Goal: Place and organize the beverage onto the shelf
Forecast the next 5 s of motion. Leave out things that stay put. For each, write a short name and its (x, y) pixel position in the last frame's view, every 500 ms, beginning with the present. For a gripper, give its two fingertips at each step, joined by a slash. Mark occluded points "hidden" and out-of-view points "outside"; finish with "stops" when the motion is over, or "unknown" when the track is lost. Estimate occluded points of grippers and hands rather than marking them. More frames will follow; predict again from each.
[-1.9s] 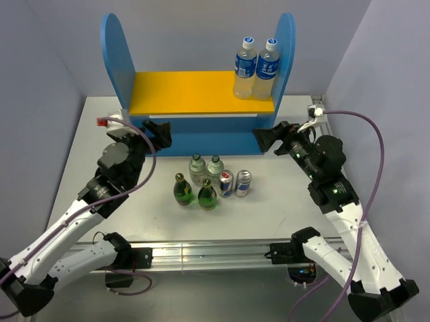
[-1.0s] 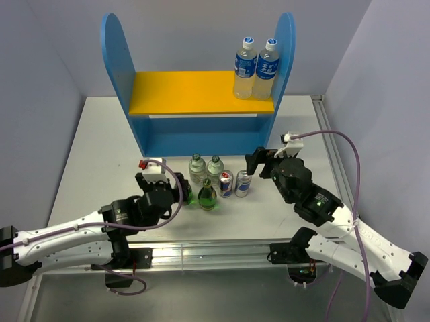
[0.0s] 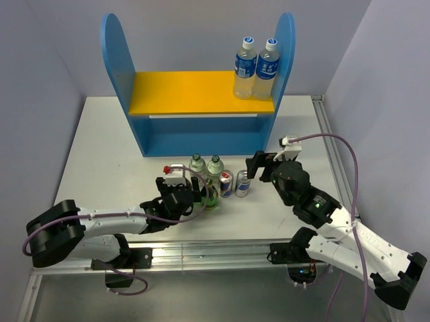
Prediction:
robot's left gripper: (174, 184)/(197, 184) (176, 186)/(195, 184) (175, 184)/(193, 184) (171, 137)/(193, 136) (154, 83)/(175, 81) (138, 82)/(158, 79) (136, 85)/(161, 80) (137, 104)/(163, 99) (180, 172)/(206, 178) (192, 196)/(215, 204) (200, 193)/(223, 198)

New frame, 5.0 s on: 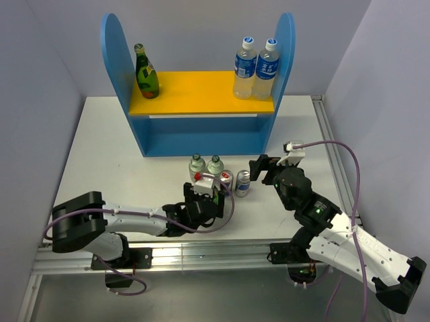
green glass bottle: (210, 195) hidden hidden hidden hidden hidden hidden (172, 76) stops
robot's left gripper: (200, 194)/(223, 200) (201, 187)/(218, 190) (199, 177)/(219, 181) (177, 88)/(199, 87) (171, 79)/(191, 78) (164, 77)/(183, 75) (163, 81)/(185, 78) (165, 94)/(190, 92) (158, 137)/(185, 135) (170, 181)/(194, 182) (182, 176)/(204, 178)

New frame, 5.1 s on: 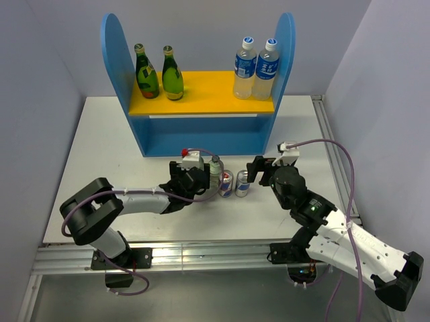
small clear glass bottle: (198, 170) hidden hidden hidden hidden hidden hidden (160, 131) stops
blue and silver can with red tab: (226, 183) (226, 183) (226, 183) (226, 183) (226, 183) (226, 183) (226, 183) (226, 183) (226, 183) (229, 183) (235, 182)
robot's left gripper: (182, 172)/(204, 173) (184, 162)/(205, 163) (182, 162)/(198, 163) (162, 149)/(178, 147) (156, 137)/(171, 134) (149, 132)/(168, 127) (149, 139)/(170, 134) (167, 152)/(190, 150) (185, 171)/(206, 175) (201, 173)/(222, 179) (211, 166)/(227, 169)

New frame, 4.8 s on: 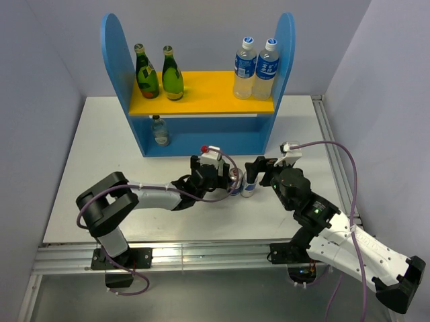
small clear glass bottle: (160, 131) (160, 131) (160, 131) (160, 130) (158, 130) (153, 130) stops
robot's left gripper: (206, 168)/(227, 174) (209, 164)/(225, 167) (179, 148)/(195, 148) (175, 137)/(190, 136) (169, 133)/(185, 131) (161, 132)/(181, 129) (160, 140)/(181, 138) (182, 156)/(205, 159) (217, 186)/(235, 198) (226, 176)/(245, 185) (222, 165)/(234, 169)

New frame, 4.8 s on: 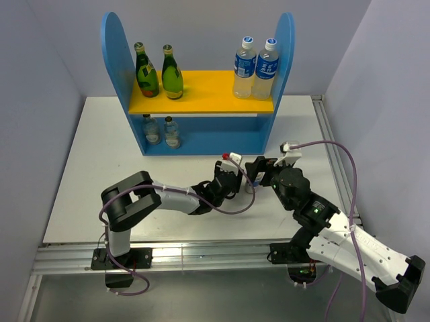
robot's left gripper: (227, 171)/(239, 175) (215, 145)/(228, 147) (208, 132)/(226, 134) (206, 139)/(227, 142) (207, 146)/(229, 150) (192, 153)/(215, 157) (183, 156)/(207, 159) (177, 156)/(201, 158) stops
robot's right gripper: (246, 163)/(268, 162) (246, 164)/(268, 163) (245, 164)/(267, 163) (247, 169)/(269, 170) (246, 181)/(267, 186) (244, 175)/(262, 179) (242, 166)/(256, 169) (237, 141)/(250, 144) (239, 133)/(252, 137) (238, 132)/(251, 136) (231, 126)/(249, 133)

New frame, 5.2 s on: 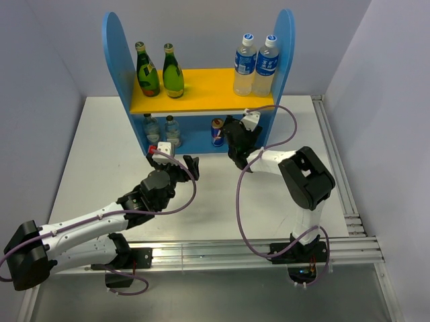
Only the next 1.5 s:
robot's left gripper: (173, 156)/(197, 158) (173, 156)/(197, 157) (164, 154)/(189, 154) (152, 142)/(179, 140)
robot's right gripper: (229, 126)/(249, 133) (227, 134)/(248, 140) (235, 145)/(259, 149) (258, 145)/(281, 146)

